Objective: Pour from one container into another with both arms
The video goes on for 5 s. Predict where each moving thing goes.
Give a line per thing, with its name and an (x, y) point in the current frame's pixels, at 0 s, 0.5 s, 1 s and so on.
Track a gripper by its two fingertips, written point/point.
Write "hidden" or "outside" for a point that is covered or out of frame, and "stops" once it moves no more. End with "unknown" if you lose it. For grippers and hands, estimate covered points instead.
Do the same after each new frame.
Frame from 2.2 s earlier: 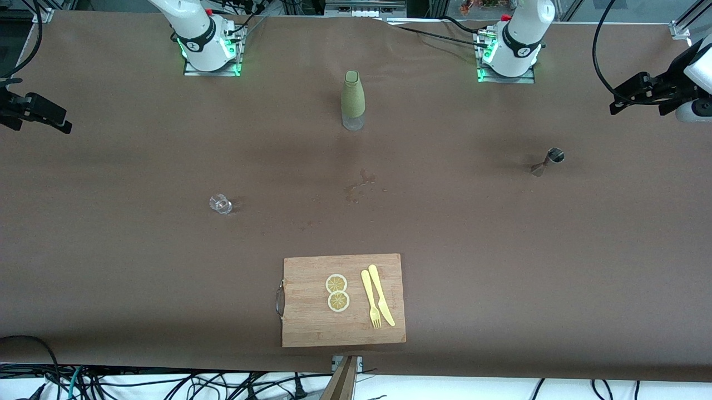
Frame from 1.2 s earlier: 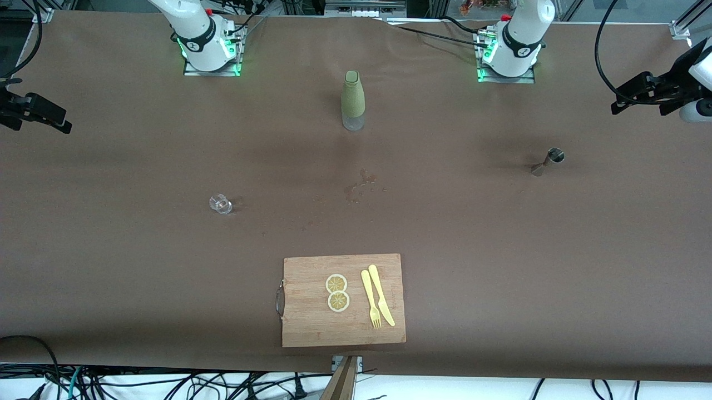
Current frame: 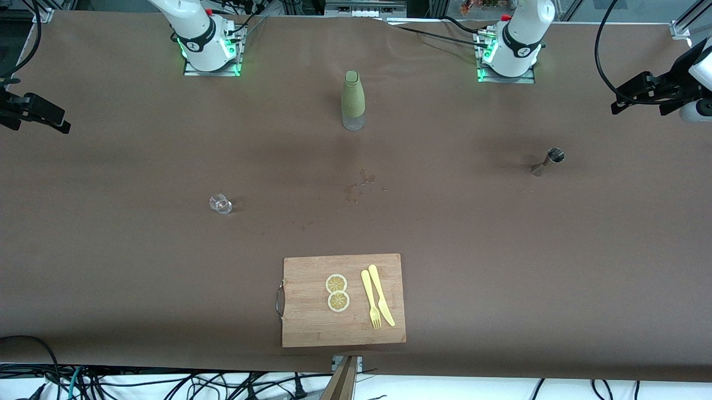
robot's left gripper: (614, 109)/(659, 110) (615, 109)/(659, 110) (616, 110)/(660, 110) (616, 110)/(661, 110) (616, 110)/(661, 110) (617, 110)/(661, 110) (614, 112)/(658, 112) (616, 112)/(660, 112) (621, 112)/(664, 112) (628, 115)/(671, 114) (653, 121)/(697, 127)
robot's right gripper: (20, 126)/(66, 130) (19, 126)/(66, 130) (19, 126)/(66, 130) (23, 127)/(69, 130) (25, 131)/(70, 133) (22, 134)/(67, 130) (21, 134)/(66, 130) (31, 134)/(72, 130) (47, 148)/(74, 132) (72, 160)/(82, 135) (119, 187)/(120, 159)

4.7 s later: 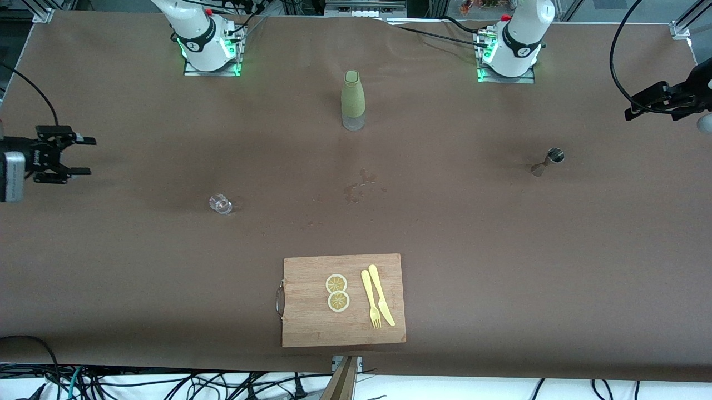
robot's left gripper: (628, 116)/(671, 116) (665, 129)/(708, 137) (681, 145)/outside (655, 156)/(671, 185) (612, 164)/(620, 192) (571, 165)/(575, 191) (554, 163)/(556, 189) (540, 159)/(539, 185) (548, 155)/(547, 179) (543, 159)/(543, 173) (541, 159)/(541, 171)
robot's right gripper: (92, 171)/(97, 143) (129, 197)/(130, 166) (167, 218)/(167, 187) (200, 223)/(202, 195) (212, 218)/(214, 190) (224, 220)/(226, 192) (230, 217)/(231, 190) (237, 208)/(237, 197) (240, 203)/(240, 199) (245, 208)/(245, 204) (242, 201)/(242, 197)

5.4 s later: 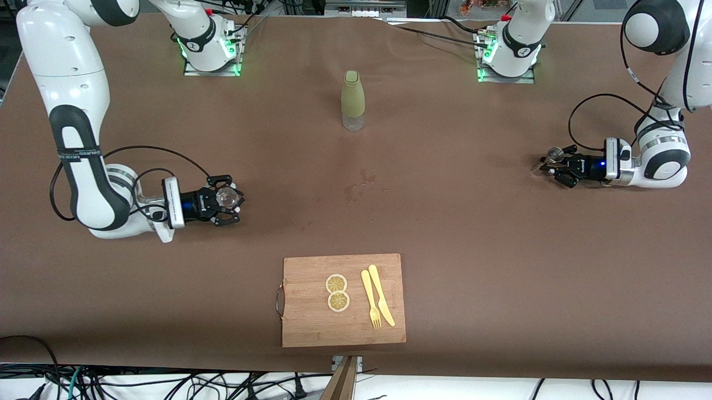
small clear glass: (228, 199) (244, 192) (256, 189) (264, 190) (298, 190) (331, 190) (352, 191) (355, 195) stops
metal jigger: (547, 162) (546, 161) (544, 167) (516, 187) (473, 197) (430, 207) (395, 212) (380, 210) (373, 207) stops
robot's left gripper: (540, 160)/(540, 169) (540, 160)/(540, 166) (542, 165)/(542, 171) (509, 186)/(510, 192) (472, 202)/(472, 209) (426, 213)/(426, 220) (388, 212)/(389, 219) (374, 211)/(376, 217) (367, 206)/(369, 212) stops
robot's right gripper: (250, 197)/(249, 193) (264, 189)/(263, 184) (280, 184)/(278, 180) (284, 186)/(282, 182) (315, 187)/(313, 182) (348, 191)/(347, 187) (365, 190)/(365, 185) (366, 194)/(366, 190) (368, 201)/(368, 196) (362, 201)/(362, 197) (358, 200)/(359, 196)

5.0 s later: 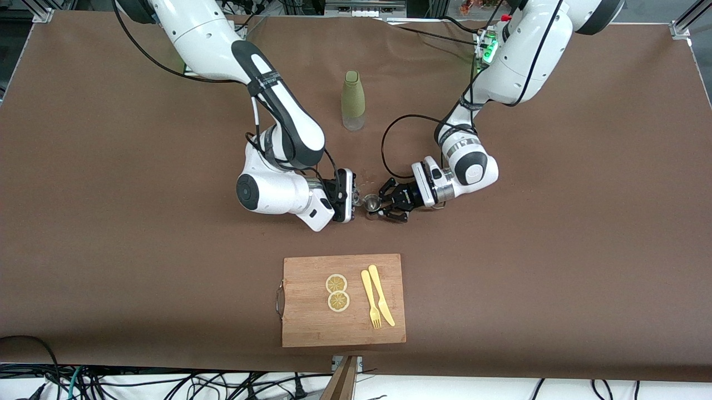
small clear glass: (355, 199) (355, 198) (359, 196) (363, 194) hidden hidden hidden hidden hidden (350, 199) (307, 204)
metal jigger: (372, 207) (372, 207) (372, 207) (372, 207) (372, 207) (372, 207) (372, 207) (372, 207) (385, 212) (407, 214) (446, 202)
robot's left gripper: (367, 208)/(369, 214) (367, 207)/(369, 213) (367, 207)/(368, 213) (367, 207)/(368, 213) (367, 207)/(368, 213) (367, 207)/(369, 213) (367, 206)/(369, 213) (368, 206)/(370, 212) (377, 213)/(380, 219) (398, 216)/(401, 222) (439, 202)/(440, 208)
robot's right gripper: (358, 200)/(359, 196) (358, 199)/(358, 195) (355, 199)/(355, 195) (360, 197)/(360, 193) (361, 196)/(361, 191) (363, 195)/(363, 191) (363, 196)/(363, 191) (367, 198)/(368, 193) (373, 199)/(373, 195) (361, 202)/(361, 198) (320, 204)/(320, 199)

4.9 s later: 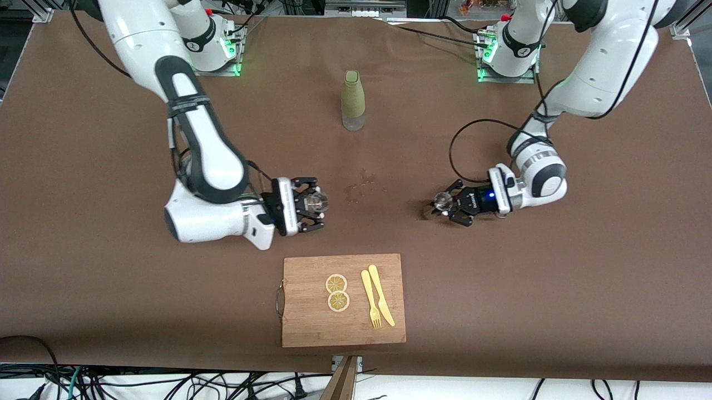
small clear glass: (317, 204) (265, 204) (240, 204) (230, 204) (216, 202) (215, 201) (220, 202) (225, 203) stops
metal jigger: (437, 207) (482, 182) (499, 167) (513, 161) (525, 171) (521, 187) (520, 196) stops
robot's left gripper: (431, 206)/(432, 212) (477, 179)/(477, 186) (494, 165)/(494, 171) (508, 156)/(507, 162) (519, 170)/(519, 176) (513, 189)/(513, 195) (513, 195)/(513, 202) (516, 195)/(517, 202) (515, 191)/(517, 205) (541, 181)/(544, 208) (584, 166)/(585, 197)
robot's right gripper: (330, 204)/(329, 199) (281, 203)/(280, 198) (258, 202)/(257, 198) (247, 202)/(246, 199) (234, 200)/(233, 197) (233, 200)/(232, 196) (237, 201)/(236, 198) (240, 202)/(239, 198) (243, 211)/(238, 192) (220, 218)/(215, 191) (183, 222)/(180, 192)

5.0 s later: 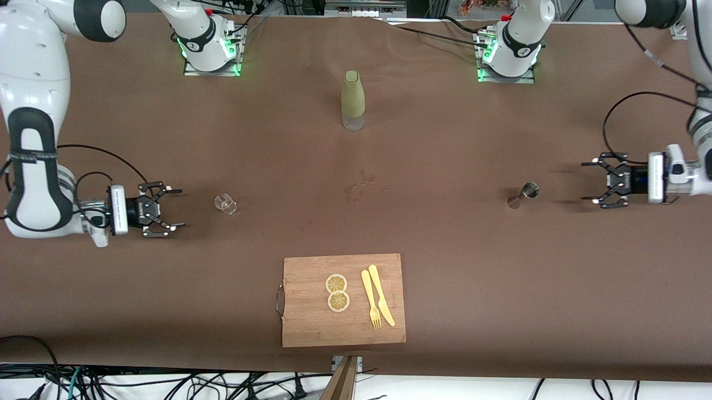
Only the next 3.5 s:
robot's left gripper: (583, 166)/(584, 197) (633, 154)/(645, 185) (646, 133)/(683, 152) (608, 129)/(651, 129) (623, 129)/(666, 127) (629, 139)/(673, 136) stops
robot's right gripper: (183, 222)/(180, 192) (160, 217)/(160, 184) (121, 210)/(132, 177) (88, 174)/(115, 150) (63, 134)/(102, 125) (71, 124)/(112, 122) (75, 124)/(115, 128) (77, 125)/(117, 130)

